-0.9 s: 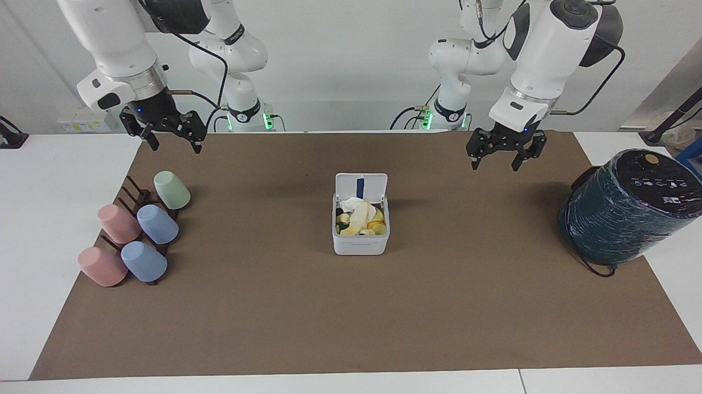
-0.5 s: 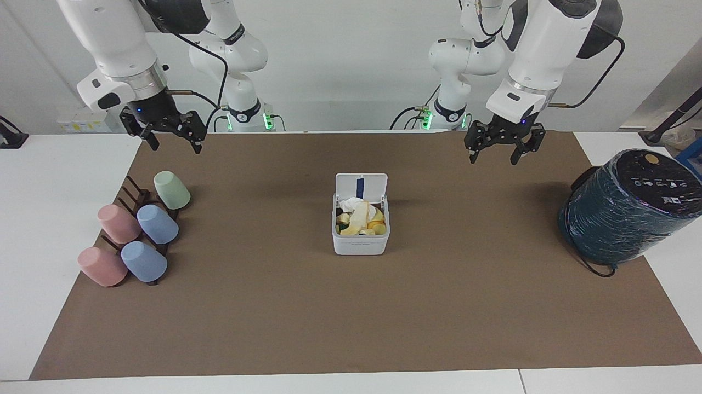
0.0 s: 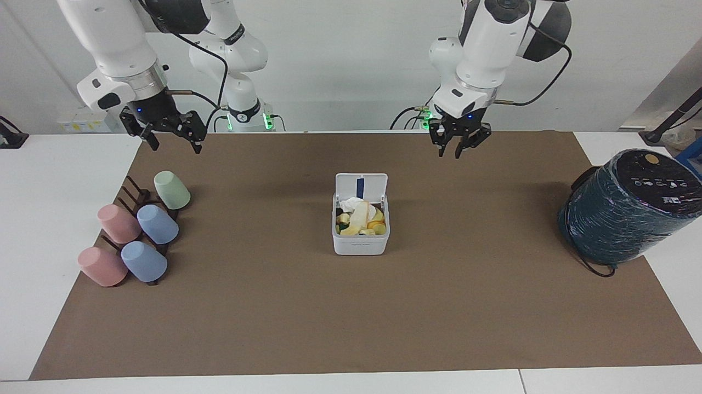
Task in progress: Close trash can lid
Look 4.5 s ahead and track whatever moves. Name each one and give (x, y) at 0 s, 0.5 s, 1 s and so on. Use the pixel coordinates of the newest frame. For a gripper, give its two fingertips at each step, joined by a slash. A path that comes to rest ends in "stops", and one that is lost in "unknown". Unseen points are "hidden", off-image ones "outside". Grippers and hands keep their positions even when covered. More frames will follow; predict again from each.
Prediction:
white trash can lid: (361, 186) (361, 186) (361, 192) (361, 198) (361, 206) (361, 213) stops
robot's left gripper: (440, 154)/(457, 156) (388, 154)/(396, 154) (364, 182)/(372, 183) (365, 204)/(373, 205) (365, 215)/(373, 215) (365, 225)/(369, 225) (363, 226)/(367, 226) (385, 220)/(391, 219) (453, 205)/(463, 205) (481, 165)/(516, 165)

